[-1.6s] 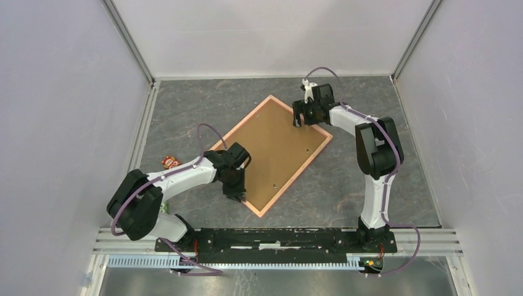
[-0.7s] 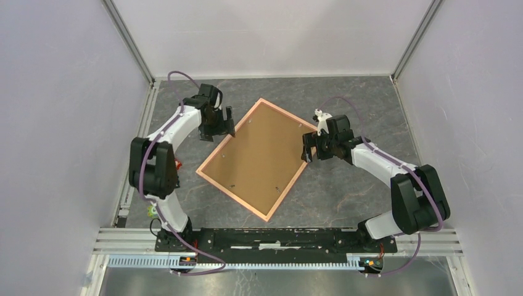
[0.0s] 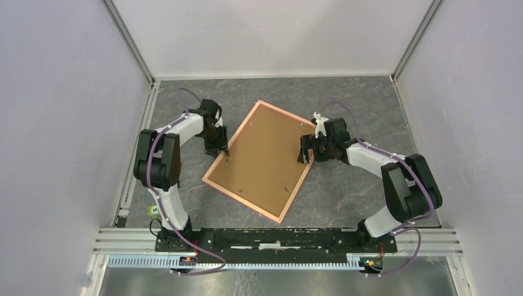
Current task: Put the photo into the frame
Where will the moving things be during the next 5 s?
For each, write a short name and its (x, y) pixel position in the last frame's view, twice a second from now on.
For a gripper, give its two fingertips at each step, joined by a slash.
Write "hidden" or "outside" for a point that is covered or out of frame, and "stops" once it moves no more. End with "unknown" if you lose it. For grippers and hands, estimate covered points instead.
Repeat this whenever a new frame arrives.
robot's left gripper: (220, 156)/(230, 155) (223, 167)/(228, 166) (222, 169)/(227, 168) stops
robot's right gripper: (298, 160)/(316, 157) (303, 153)/(320, 150) (306, 145)/(321, 143) (306, 148)/(322, 146) (313, 145)/(318, 145) (313, 145)/(317, 144) (303, 143)/(316, 142) (295, 160)/(313, 153) (294, 184)/(310, 175) stops

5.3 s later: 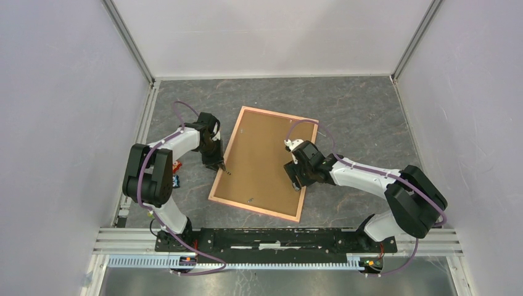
robot's left gripper: (220, 170)/(225, 169) (220, 170)/(225, 169) (220, 170)/(225, 169) (220, 170)/(225, 169) (220, 170)/(224, 169) (220, 170)/(224, 169) (220, 170)/(224, 169) (218, 171)/(222, 170) (221, 174)/(225, 172) (225, 175)/(229, 173) (233, 184)/(237, 183)
robot's right gripper: (294, 186)/(308, 177) (295, 185)/(308, 178) (298, 185)/(308, 179) (300, 184)/(307, 180) (300, 185)/(310, 183) (299, 186)/(308, 186) (301, 186)/(305, 186) (299, 180)/(302, 179) (301, 167)/(306, 163) (301, 160)/(315, 156) (294, 153)/(308, 150)

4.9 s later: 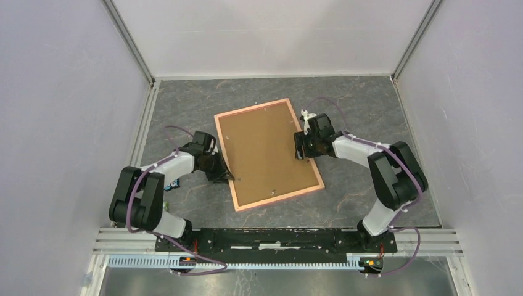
wooden picture frame with brown backing: (266, 152) (264, 155) (263, 156) (263, 156) (263, 157) (264, 161) (270, 163) (272, 164) (269, 158) (264, 150) (264, 149)
robot's left gripper: (231, 181)/(234, 179) (242, 199)/(258, 194) (213, 129)/(234, 123) (203, 139)/(221, 132) (201, 140)/(219, 132) (199, 153)/(217, 146) (206, 168)/(216, 164) (207, 158)/(219, 153) (214, 164)/(216, 164) (212, 170)/(212, 170) (214, 174)/(214, 174)
robot's right gripper: (295, 157)/(309, 154) (294, 131)/(313, 125) (309, 170)/(329, 165) (308, 178)/(327, 174) (302, 181)/(320, 178) (303, 173)/(321, 171) (312, 170)/(331, 166) (313, 168)/(333, 163) (312, 173)/(331, 168) (315, 167)/(335, 163) (310, 142)/(328, 138)

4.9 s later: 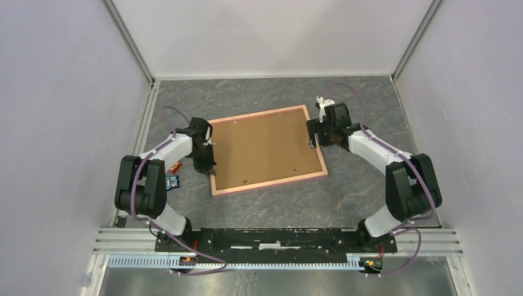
wooden picture frame with brown backing: (264, 149) (265, 150) (266, 150) (266, 150) (266, 150) (267, 153) (270, 158) (270, 158) (270, 158) (271, 162) (273, 166)
robot's left gripper: (213, 174)/(213, 174) (214, 174)/(214, 174) (214, 174)/(214, 174) (214, 174)/(214, 174) (214, 174)/(214, 174) (220, 182)/(221, 181) (240, 187)/(256, 187) (226, 127)/(248, 125) (221, 139)/(241, 136) (224, 161)/(239, 158) (228, 173)/(236, 172)
robot's right gripper: (311, 143)/(329, 139) (309, 144)/(325, 140) (310, 146)/(324, 142) (314, 144)/(318, 143) (314, 144)/(319, 143) (305, 143)/(319, 141) (297, 124)/(313, 120) (314, 158)/(334, 153) (311, 176)/(329, 173) (304, 160)/(321, 159) (306, 151)/(323, 149)

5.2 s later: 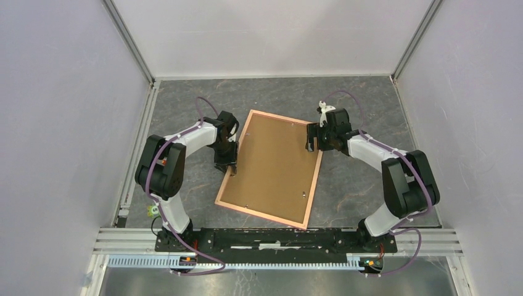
robot's left gripper: (227, 173)/(236, 172) (233, 158)/(244, 157) (232, 158)/(242, 157) (234, 158)/(238, 158) (233, 159)/(237, 159) (234, 161)/(238, 160) (234, 161)/(238, 160) (238, 175)/(241, 174) (221, 157)/(233, 153) (224, 158)/(230, 156) (226, 157)/(230, 156)
robot's right gripper: (307, 147)/(324, 145) (310, 149)/(327, 146) (311, 147)/(326, 145) (317, 146)/(324, 145) (320, 144)/(320, 144) (313, 147)/(322, 145) (316, 147)/(322, 146) (311, 141)/(315, 140) (306, 133)/(321, 131) (306, 136)/(320, 138) (307, 141)/(319, 145)

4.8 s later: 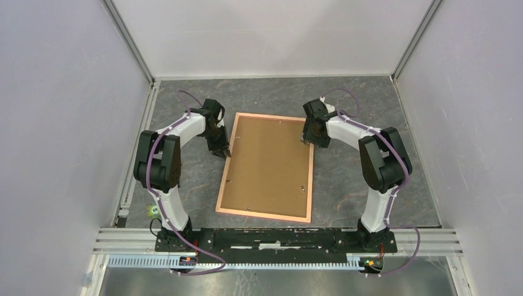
robot's left gripper: (226, 157)/(230, 156) (226, 157)/(230, 156) (226, 157)/(230, 156) (226, 157)/(230, 156) (226, 157)/(230, 156) (226, 157)/(230, 156) (226, 158)/(230, 156) (226, 157)/(230, 156) (226, 157)/(230, 156) (224, 160)/(233, 157) (218, 150)/(234, 146)
robot's right gripper: (307, 142)/(320, 145) (311, 143)/(315, 144) (309, 138)/(325, 141) (299, 178)/(316, 168) (299, 186)/(315, 177) (302, 186)/(312, 181) (306, 185)/(311, 183) (302, 188)/(315, 188) (309, 189)/(309, 189) (308, 185)/(315, 185) (309, 178)/(314, 177)

